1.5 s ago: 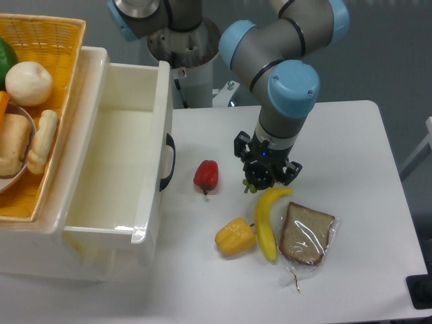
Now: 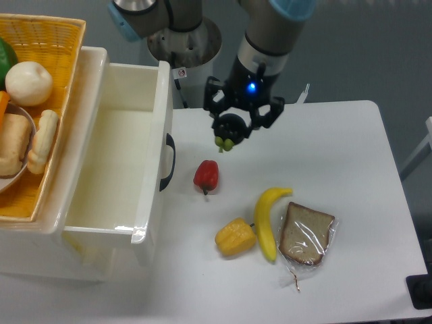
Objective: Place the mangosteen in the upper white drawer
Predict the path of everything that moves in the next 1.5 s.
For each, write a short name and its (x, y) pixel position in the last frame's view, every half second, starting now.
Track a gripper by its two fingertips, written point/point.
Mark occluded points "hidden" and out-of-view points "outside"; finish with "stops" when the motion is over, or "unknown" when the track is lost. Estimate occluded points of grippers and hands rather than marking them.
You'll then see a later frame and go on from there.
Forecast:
dark purple mangosteen: (229, 130) (181, 99) (152, 113) (123, 127)
black robot gripper: (214, 126)/(246, 136) (165, 92)/(198, 106) (145, 90)/(183, 106) (125, 88)/(168, 107)

